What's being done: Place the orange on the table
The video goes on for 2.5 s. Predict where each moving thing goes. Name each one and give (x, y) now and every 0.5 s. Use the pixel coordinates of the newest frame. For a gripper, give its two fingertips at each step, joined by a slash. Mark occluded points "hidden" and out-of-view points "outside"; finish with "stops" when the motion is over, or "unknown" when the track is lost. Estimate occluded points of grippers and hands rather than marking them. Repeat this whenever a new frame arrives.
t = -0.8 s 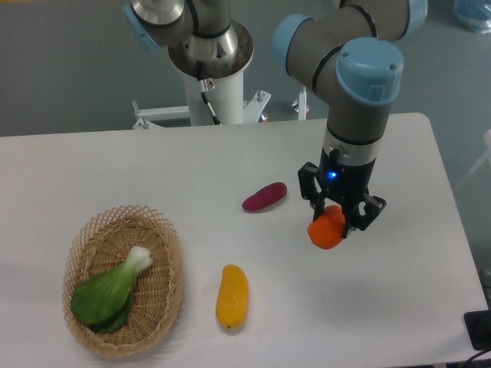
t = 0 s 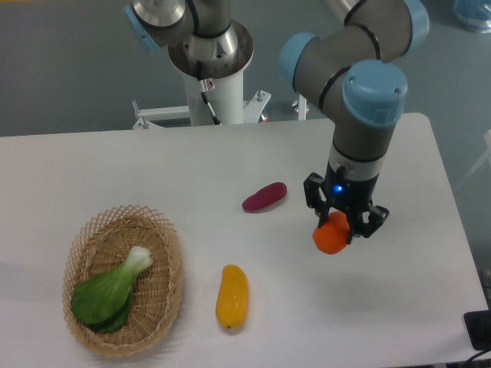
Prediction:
orange fruit: (332, 233) (317, 248) (303, 264) (295, 270) stops
black robot gripper: (321, 225)/(350, 241) (307, 242)/(334, 256) (292, 260)/(317, 271) (281, 264)/(315, 280) (290, 259)/(335, 279) (323, 228)/(372, 250)

